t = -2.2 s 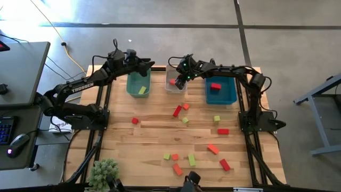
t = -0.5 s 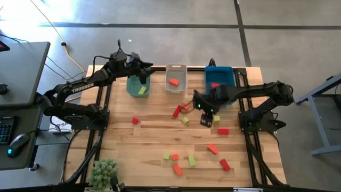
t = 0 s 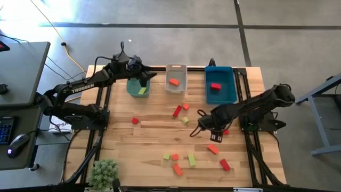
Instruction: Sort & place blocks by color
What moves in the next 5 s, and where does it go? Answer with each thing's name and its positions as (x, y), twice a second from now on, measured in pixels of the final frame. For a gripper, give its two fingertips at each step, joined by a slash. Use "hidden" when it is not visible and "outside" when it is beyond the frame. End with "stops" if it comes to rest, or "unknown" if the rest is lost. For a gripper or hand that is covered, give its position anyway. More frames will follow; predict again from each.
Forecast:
red rectangular block: (223, 131) (223, 131) (223, 131) hidden hidden hidden hidden hidden hidden (215, 81) (218, 80)
robot's right gripper: (217, 132)/(218, 125) (221, 134)/(221, 127) (221, 136)/(221, 129) (223, 135)/(224, 130) (221, 137)/(222, 134) (205, 130)/(207, 127) (198, 98)/(200, 95) (209, 75)/(212, 73) (216, 75)/(219, 73) (220, 78)/(224, 76) (218, 79)/(223, 76)

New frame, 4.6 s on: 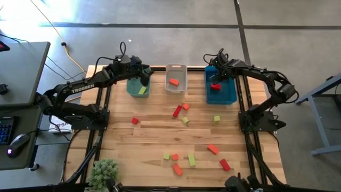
robot's left gripper: (150, 67)/(154, 72) (154, 73)/(158, 79) (150, 76)/(154, 82) (155, 80)/(158, 87) (157, 78)/(161, 84) (159, 75)/(162, 83) (163, 95)/(163, 105) (169, 125)/(167, 135) (171, 142)/(169, 152) (170, 149)/(167, 158) (169, 151)/(166, 160)
robot's right gripper: (220, 78)/(224, 76) (216, 80)/(221, 78) (213, 81)/(219, 79) (209, 81)/(215, 80) (198, 84)/(203, 82) stops

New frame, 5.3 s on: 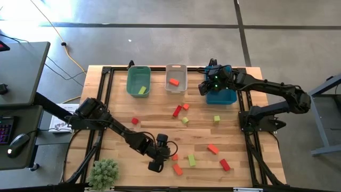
robot's left gripper: (168, 151)/(166, 160) (170, 150)/(168, 159) (171, 151)/(169, 160) (171, 150)/(171, 154) (168, 129)/(168, 133) (160, 90)/(161, 94) (146, 74)/(148, 76) (141, 77)/(144, 80) (141, 78)/(145, 81) (144, 74)/(148, 78) (147, 69)/(151, 73)
robot's right gripper: (199, 86)/(204, 83) (199, 86)/(204, 83) (199, 86)/(204, 83) (199, 86)/(204, 83) (199, 86)/(204, 83) (198, 87)/(203, 84) (197, 89)/(201, 87) (195, 91)/(199, 88) (193, 99)/(196, 95) (188, 105)/(191, 100) (186, 107)/(190, 101)

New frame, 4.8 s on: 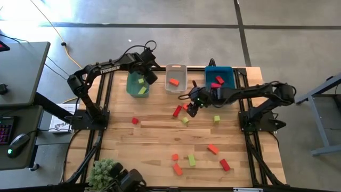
orange cube: (185, 107) (185, 107) (185, 107) (185, 106) (185, 100) (182, 89) (180, 77) (180, 82) (181, 88) stops
robot's left gripper: (146, 70)/(150, 74) (147, 70)/(151, 74) (147, 70)/(151, 74) (148, 70)/(151, 74) (148, 70)/(151, 74) (148, 70)/(152, 74) (150, 72)/(153, 76) (150, 72)/(153, 76) (150, 72)/(153, 76) (150, 72)/(153, 76) (154, 77)/(157, 80)
robot's right gripper: (187, 106)/(191, 101) (183, 108)/(188, 101) (183, 109)/(188, 103) (185, 106)/(187, 104) (184, 108)/(186, 105) (177, 89)/(179, 86) (179, 78)/(181, 76) (178, 83)/(180, 82) (177, 83)/(182, 80) (183, 98)/(188, 94) (193, 129)/(198, 124)

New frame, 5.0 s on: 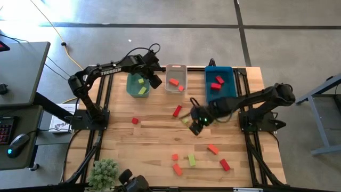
red rectangular block: (225, 165) (225, 165) (225, 165) hidden hidden hidden hidden hidden (213, 121) hidden hidden
robot's left gripper: (154, 77)/(157, 80) (160, 90)/(163, 94) (164, 105)/(166, 110) (165, 113)/(166, 118) (165, 114)/(166, 119) (165, 113)/(167, 118) (165, 105)/(167, 110) (163, 95)/(165, 100) (163, 87)/(165, 91) stops
robot's right gripper: (193, 129)/(198, 124) (207, 150)/(213, 145) (216, 160)/(222, 155) (221, 166)/(227, 162) (221, 169)/(228, 164) (222, 169)/(225, 167) (221, 168)/(224, 166) (212, 150)/(216, 148) (209, 105)/(212, 104) (218, 80)/(221, 79) (217, 84)/(221, 82)

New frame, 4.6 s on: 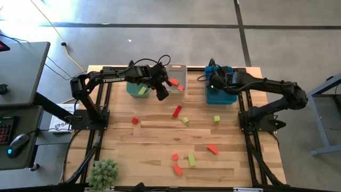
robot's left gripper: (163, 86)/(165, 91) (164, 89)/(166, 93) (164, 91)/(167, 95) (165, 92)/(167, 96) (166, 96)/(168, 100) (168, 114)/(170, 118) (167, 130)/(170, 135) (173, 142)/(175, 148) (172, 149)/(173, 155) (174, 151)/(175, 160) (175, 152)/(176, 161)
robot's right gripper: (219, 79)/(223, 78) (217, 86)/(220, 84) (216, 92)/(218, 90) (216, 93)/(219, 90) (214, 94)/(219, 92) (211, 93)/(216, 90) (209, 97)/(214, 93) (208, 102)/(212, 97) (207, 103)/(211, 98) stops

